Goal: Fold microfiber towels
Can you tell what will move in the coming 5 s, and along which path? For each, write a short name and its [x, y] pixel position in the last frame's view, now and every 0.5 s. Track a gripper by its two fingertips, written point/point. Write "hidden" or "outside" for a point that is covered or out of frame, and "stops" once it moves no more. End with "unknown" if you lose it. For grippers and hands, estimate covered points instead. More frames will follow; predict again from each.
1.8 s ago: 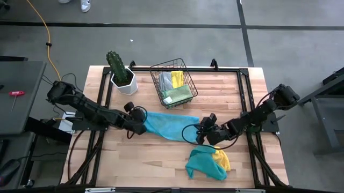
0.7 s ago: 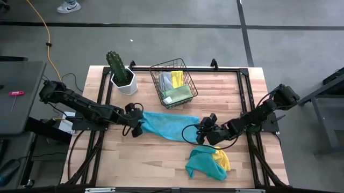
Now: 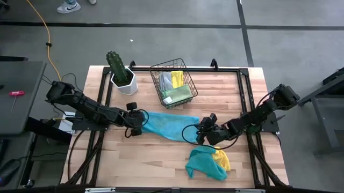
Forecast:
robot's left gripper: [142, 116]/[143, 120] [142, 117]/[142, 117] [142, 123]/[142, 123] [138, 130]/[138, 130] [133, 129]/[134, 133] [136, 117]/[138, 121] [139, 109]/[141, 113] [133, 109]/[136, 112] [133, 109]/[135, 113] [133, 114]/[135, 118] [132, 118]/[135, 122]

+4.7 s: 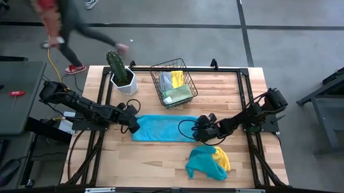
robot's right gripper: [196, 125]/[196, 125] [201, 128]/[201, 128] [200, 126]/[200, 126] [197, 126]/[197, 126] [193, 123]/[195, 118] [195, 125]/[197, 119] [197, 123]/[198, 121] stops

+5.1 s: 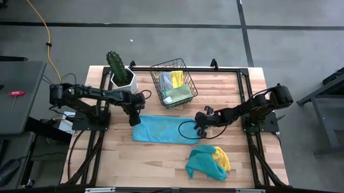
light blue microfiber towel: [166, 129] [166, 130] [167, 130] [168, 132] [168, 134] stops
robot's left gripper: [136, 116]/[137, 118] [137, 118]/[137, 118] [136, 117]/[136, 117] [135, 122]/[135, 122] [134, 129]/[134, 129] [136, 135]/[136, 135] [134, 137]/[134, 137] [133, 138]/[133, 142] [141, 135]/[140, 141] [147, 134]/[147, 138] [146, 134]/[146, 136]
robot's right gripper: [197, 123]/[197, 123] [199, 122]/[199, 122] [200, 123]/[200, 123] [201, 129]/[201, 129] [200, 137]/[200, 137] [200, 138]/[200, 138] [200, 139]/[200, 138] [199, 144]/[200, 138] [194, 139]/[196, 132] [195, 139]/[196, 133] [193, 140]/[193, 138]

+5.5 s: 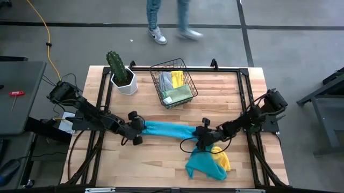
light blue microfiber towel: [170, 130] [171, 128] [171, 127] [171, 127] [171, 127] [171, 127] [171, 127] [173, 127] [176, 128] stops
robot's left gripper: [147, 128]/[147, 128] [147, 127]/[147, 127] [147, 128]/[147, 129] [147, 128]/[147, 128] [147, 128]/[147, 128] [148, 129]/[148, 129] [147, 129]/[147, 129] [152, 132]/[152, 132] [157, 132]/[157, 132] [147, 128]/[147, 128] [150, 130]/[150, 130]
robot's right gripper: [193, 134]/[193, 134] [194, 128]/[194, 128] [197, 127]/[197, 127] [205, 124]/[205, 123] [203, 122]/[209, 119] [197, 127]/[204, 126] [197, 128]/[202, 127] [201, 127]/[202, 127] [212, 123]/[212, 123] [206, 122]/[206, 122] [207, 120]/[207, 120]

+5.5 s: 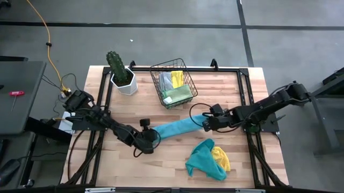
light blue microfiber towel: [176, 128] [176, 128] [176, 129] [176, 129] [175, 129] [173, 129] [169, 130] [166, 131] [163, 132] stops
robot's left gripper: [157, 134]/[157, 134] [159, 132]/[160, 139] [146, 119]/[149, 128] [141, 125]/[143, 130] [141, 134]/[141, 134] [143, 136]/[143, 137] stops
robot's right gripper: [207, 119]/[207, 119] [208, 119]/[208, 119] [206, 120]/[206, 120] [198, 121]/[198, 121] [197, 121]/[197, 121] [193, 121]/[193, 121] [184, 123]/[184, 123] [174, 127]/[174, 127] [155, 133]/[155, 133] stops

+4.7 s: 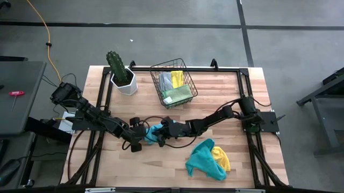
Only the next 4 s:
robot's left gripper: [145, 135]/[145, 135] [145, 135]/[145, 135] [145, 135]/[145, 135] [145, 136]/[145, 136] [145, 136]/[145, 136] [142, 139]/[142, 139] [154, 128]/[154, 128] [150, 134]/[150, 134] [147, 131]/[147, 131]
robot's right gripper: [152, 133]/[152, 133] [151, 133]/[152, 132] [148, 137]/[150, 132] [166, 134]/[169, 127] [187, 128]/[190, 123] [184, 129]/[186, 123] [184, 129]/[187, 123] [184, 129]/[187, 123] [181, 132]/[184, 126]

